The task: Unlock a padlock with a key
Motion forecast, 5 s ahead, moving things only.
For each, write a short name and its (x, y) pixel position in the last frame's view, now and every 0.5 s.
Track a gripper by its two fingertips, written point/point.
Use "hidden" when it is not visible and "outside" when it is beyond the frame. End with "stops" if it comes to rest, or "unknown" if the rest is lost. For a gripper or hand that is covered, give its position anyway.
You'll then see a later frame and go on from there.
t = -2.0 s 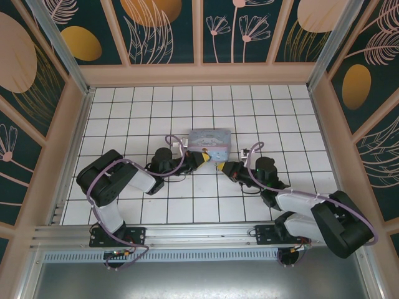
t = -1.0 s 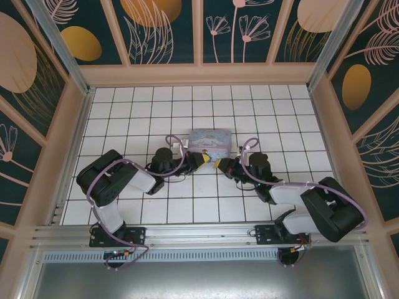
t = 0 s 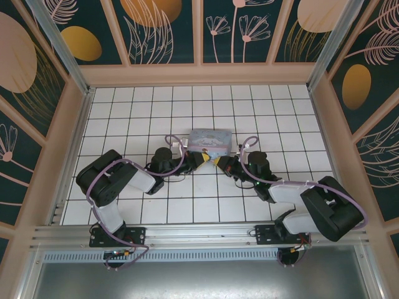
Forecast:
light blue cartoon tin box: (210, 145) (208, 143) (206, 143) (207, 143) (205, 143) (202, 142) (200, 141) stops
small blue padlock: (209, 159) (206, 156) (206, 154) (206, 154) (205, 154) (203, 153) (201, 152) (201, 151) stops
small metal key: (214, 163) (211, 159) (211, 158) (211, 158) (210, 158) (209, 157) (207, 155) (207, 155) (206, 153) stops
robot's left gripper: (208, 156)/(209, 156) (206, 153)/(207, 153) (206, 152)/(207, 151) (207, 152)/(207, 152) (206, 153)/(206, 152) (204, 152)/(204, 151) (202, 150)/(202, 149) (202, 151)/(203, 150) (202, 149)/(202, 148) stops
robot's right gripper: (214, 161)/(214, 161) (212, 158)/(212, 158) (212, 156)/(212, 156) (213, 157)/(213, 157) (212, 157)/(212, 157) (209, 156)/(209, 156) (207, 154)/(207, 154) (209, 153)/(209, 153) (207, 152)/(207, 152) (209, 150)/(209, 150) (210, 149)/(210, 149)

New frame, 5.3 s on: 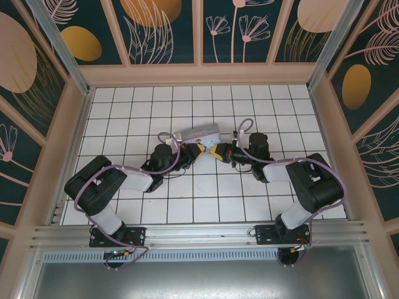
light blue cartoon tin box: (201, 138) (202, 138) (203, 137) (204, 137) (204, 136) (205, 135) (207, 141) (208, 144) (207, 145) (206, 145) (204, 142)
small blue padlock: (203, 148) (203, 148) (204, 147) (204, 147) (205, 147) (205, 146) (207, 152) (207, 156) (207, 158) (205, 158) (204, 155)
small metal key: (209, 151) (209, 151) (210, 150) (210, 150) (211, 150) (211, 149) (213, 155) (214, 160) (213, 161) (212, 161) (210, 159)
robot's left gripper: (204, 148)/(204, 147) (203, 145)/(203, 144) (204, 145)/(204, 144) (206, 147)/(206, 146) (207, 147)/(207, 146) (207, 145)/(207, 145) (208, 151)/(208, 150) (209, 156)/(209, 155) stops
robot's right gripper: (210, 150)/(210, 150) (209, 147)/(209, 147) (210, 147)/(210, 147) (212, 150)/(212, 150) (213, 149)/(213, 149) (212, 148)/(212, 148) (213, 154)/(213, 154) (214, 160)/(214, 160) stops

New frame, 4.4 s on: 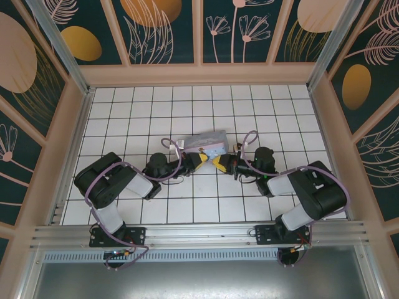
light blue cartoon tin box: (206, 145) (204, 143) (202, 140) (199, 139) (195, 138) (195, 138) (195, 137) (193, 136) (189, 135) (196, 140) (202, 146)
small blue padlock: (206, 158) (204, 156) (202, 154) (200, 151) (199, 153) (199, 153) (198, 151) (196, 149) (195, 149) (201, 155) (205, 162)
small metal key: (212, 161) (210, 159) (209, 157) (206, 154) (205, 155) (205, 155) (204, 153) (202, 151) (200, 152) (205, 159) (209, 167)
robot's left gripper: (207, 157)/(207, 156) (206, 157)/(206, 156) (205, 155)/(205, 154) (201, 149)/(201, 149) (200, 153)/(201, 153) (200, 153)/(200, 152) (199, 148)/(199, 147) (198, 147)/(198, 146) (196, 148)/(197, 147) (202, 153)/(203, 152) (207, 162)/(208, 161)
robot's right gripper: (213, 161)/(213, 161) (212, 160)/(212, 160) (211, 158)/(211, 158) (207, 152)/(207, 152) (205, 153)/(205, 153) (205, 152)/(205, 153) (202, 149)/(202, 149) (200, 146)/(200, 146) (198, 147)/(198, 147) (204, 153)/(207, 160) (207, 156)/(214, 162)

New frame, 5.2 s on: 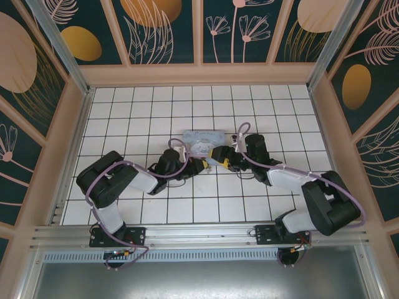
robot's right gripper: (209, 154)/(216, 159) (212, 154)/(223, 155) (207, 158)/(217, 155) (206, 160)/(215, 157) (208, 167)/(218, 163) (210, 172)/(218, 167) (208, 166)/(215, 163) (209, 164)/(209, 164) (207, 164)/(216, 160) (208, 161)/(220, 160) (206, 159)/(218, 161)

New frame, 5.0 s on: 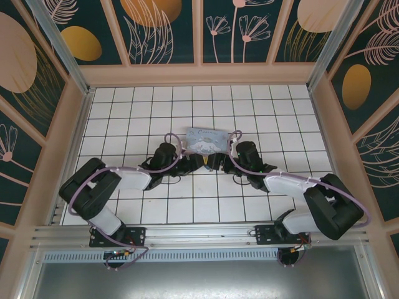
small blue padlock: (207, 164) (207, 165) (207, 164) (209, 161) (209, 161) (209, 161) (209, 161) (209, 161) (211, 161) (215, 162) (217, 163)
robot's left gripper: (199, 164)/(206, 159) (182, 152)/(197, 147) (162, 140)/(181, 134) (166, 136)/(186, 131) (167, 137)/(188, 132) (168, 137)/(188, 132) (172, 137)/(192, 132) (174, 137)/(194, 132) (173, 137)/(193, 132) (174, 137)/(193, 132) (177, 137)/(196, 133)
robot's right gripper: (206, 159)/(218, 161) (207, 159)/(218, 161) (210, 156)/(221, 159) (212, 146)/(223, 148) (216, 157)/(225, 158) (213, 162)/(221, 162) (208, 162)/(216, 161) (206, 162)/(213, 161) (208, 162)/(211, 162) (214, 163)/(215, 163) (216, 166)/(218, 166)

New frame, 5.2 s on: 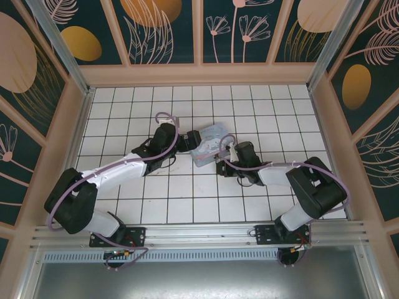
robot's left gripper: (178, 138)/(197, 133) (177, 138)/(196, 132) (178, 140)/(198, 136) (180, 139)/(199, 134) (180, 139)/(199, 134) (180, 138)/(200, 134) (179, 140)/(199, 137) (179, 142)/(200, 142) stops
robot's right gripper: (216, 167)/(220, 167) (224, 164)/(230, 164) (223, 163)/(228, 163) (220, 167)/(224, 168) (217, 167)/(221, 167) (217, 165)/(219, 165) (218, 165)/(218, 165) (218, 166)/(219, 166) (219, 165)/(219, 165) (219, 163)/(219, 163) (220, 159)/(220, 159)

